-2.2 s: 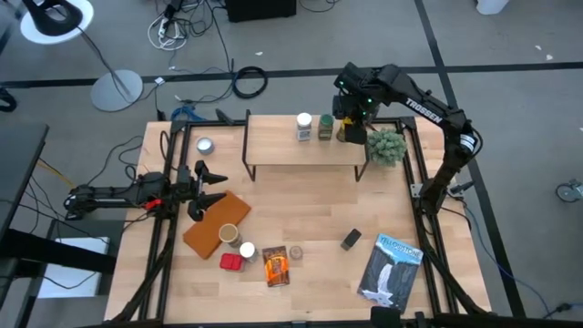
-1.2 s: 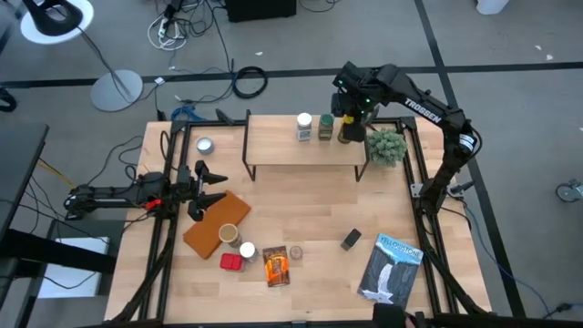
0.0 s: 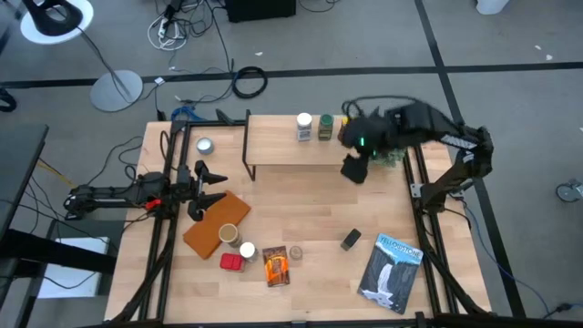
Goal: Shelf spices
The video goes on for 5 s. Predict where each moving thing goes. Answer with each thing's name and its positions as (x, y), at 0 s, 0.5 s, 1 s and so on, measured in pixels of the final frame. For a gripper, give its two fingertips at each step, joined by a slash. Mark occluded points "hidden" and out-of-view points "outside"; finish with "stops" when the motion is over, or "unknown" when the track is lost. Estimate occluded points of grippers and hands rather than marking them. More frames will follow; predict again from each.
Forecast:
robot's left gripper: (227, 179)/(226, 194) (227, 179)/(226, 194) (227, 178)/(225, 193) (222, 169)/(222, 184) (215, 165)/(216, 179) (211, 152)/(211, 167) (211, 150)/(212, 167) (223, 176)/(227, 189) (224, 189)/(232, 203) (224, 206)/(235, 222) (224, 221)/(236, 237)
robot's right gripper: (344, 161)/(353, 145) (351, 222)/(362, 208) (338, 258)/(345, 248) (331, 244)/(338, 234) (322, 225)/(330, 215) (318, 229)/(325, 219) (318, 232)/(325, 222) (318, 234)/(325, 224) (318, 234)/(325, 225) stops

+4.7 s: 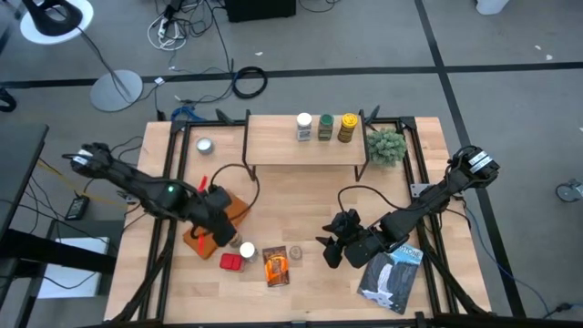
robot's left gripper: (224, 213)/(235, 229) (224, 223)/(236, 239) (223, 223)/(236, 238) (223, 224)/(237, 239) (224, 224)/(237, 239) (224, 223)/(237, 238) (227, 223)/(240, 239) (237, 227)/(249, 244) (240, 226)/(251, 247) (230, 227)/(241, 247) (227, 232)/(239, 253)

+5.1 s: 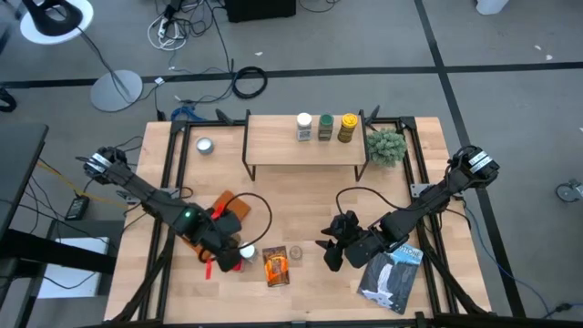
robot's left gripper: (228, 234)/(239, 255) (228, 232)/(239, 254) (227, 227)/(238, 248) (229, 226)/(240, 247) (229, 226)/(242, 246) (230, 226)/(241, 245) (232, 229)/(241, 244) (233, 229)/(241, 243) (236, 226)/(243, 241) (239, 198)/(244, 214) (247, 150)/(250, 167)

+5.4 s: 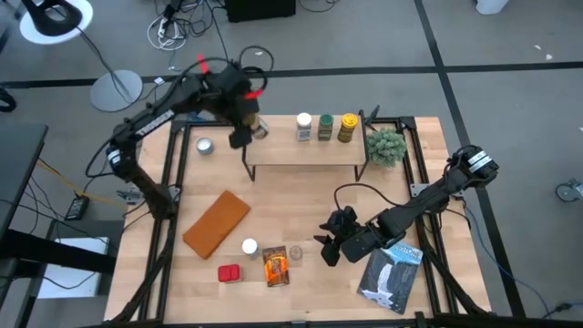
tan-lidded spice jar: (257, 127) (257, 117) (258, 116) (257, 122) (258, 119) (258, 119) (258, 117) stops
robot's left gripper: (250, 116)/(254, 131) (257, 102)/(259, 116) (255, 108)/(257, 122) (254, 113)/(256, 127) (255, 109)/(260, 123) (256, 108)/(260, 123) (256, 107)/(260, 123) (254, 103)/(259, 122) (252, 90)/(259, 110) (249, 83)/(255, 102) (230, 122)/(237, 144)

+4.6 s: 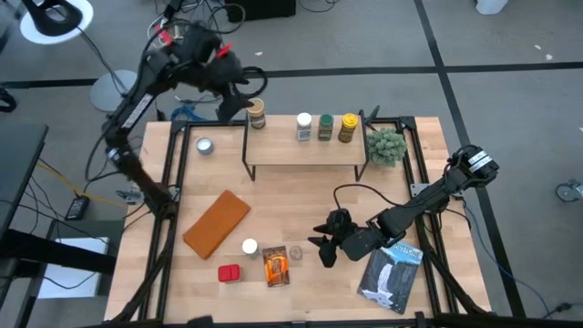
white-lidded spice jar: (251, 250) (251, 250) (251, 250) (251, 250) (251, 250) (251, 250) hidden hidden hidden hidden (275, 217)
robot's left gripper: (248, 83)/(254, 104) (223, 134)/(230, 155) (231, 166)/(236, 188) (251, 192)/(254, 216) (262, 201)/(265, 224) (254, 213)/(261, 237) (253, 228)/(258, 251) (251, 233)/(257, 256) (250, 241)/(255, 259) (255, 245)/(258, 257) (262, 225)/(263, 238)
robot's right gripper: (309, 238)/(314, 230) (308, 237)/(313, 228) (307, 233)/(312, 224) (307, 233)/(312, 224) (310, 244)/(315, 235) (314, 253)/(319, 243) (317, 255)/(321, 244) stops

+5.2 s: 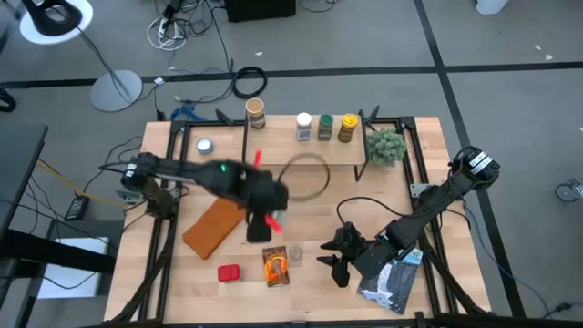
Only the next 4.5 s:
white-lidded spice jar: (275, 217) (289, 186) (302, 156) (303, 148) (302, 148) (302, 148) (306, 145) stops
robot's left gripper: (274, 205)/(274, 219) (300, 151)/(302, 164) (301, 140)/(304, 152) (301, 139)/(302, 151) (298, 139)/(300, 151) (299, 138)/(301, 150) (303, 134)/(305, 150) (303, 132)/(306, 149) (296, 129)/(299, 147) (288, 134)/(291, 151)

